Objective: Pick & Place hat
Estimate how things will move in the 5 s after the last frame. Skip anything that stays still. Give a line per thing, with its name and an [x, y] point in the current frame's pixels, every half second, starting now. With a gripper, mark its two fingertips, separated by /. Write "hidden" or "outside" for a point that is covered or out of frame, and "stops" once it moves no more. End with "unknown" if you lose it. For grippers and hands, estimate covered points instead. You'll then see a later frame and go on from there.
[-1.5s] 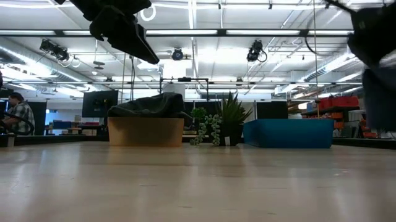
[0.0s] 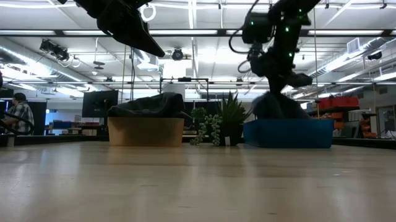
robot's left gripper: [163, 55]/[161, 55] [163, 55]/[161, 55] [163, 55]/[162, 55] [134, 39]/[135, 38] [95, 36]/[97, 33] [96, 39]/[96, 35] [105, 55]/[106, 52] stops
robot's right gripper: [274, 97]/[274, 97] [272, 106]/[271, 104] [280, 97]/[276, 92] [291, 56]/[288, 57] [298, 24]/[297, 27] [306, 34]/[302, 37] [307, 45]/[304, 48] [306, 56]/[303, 59] [306, 62]/[303, 64] stops

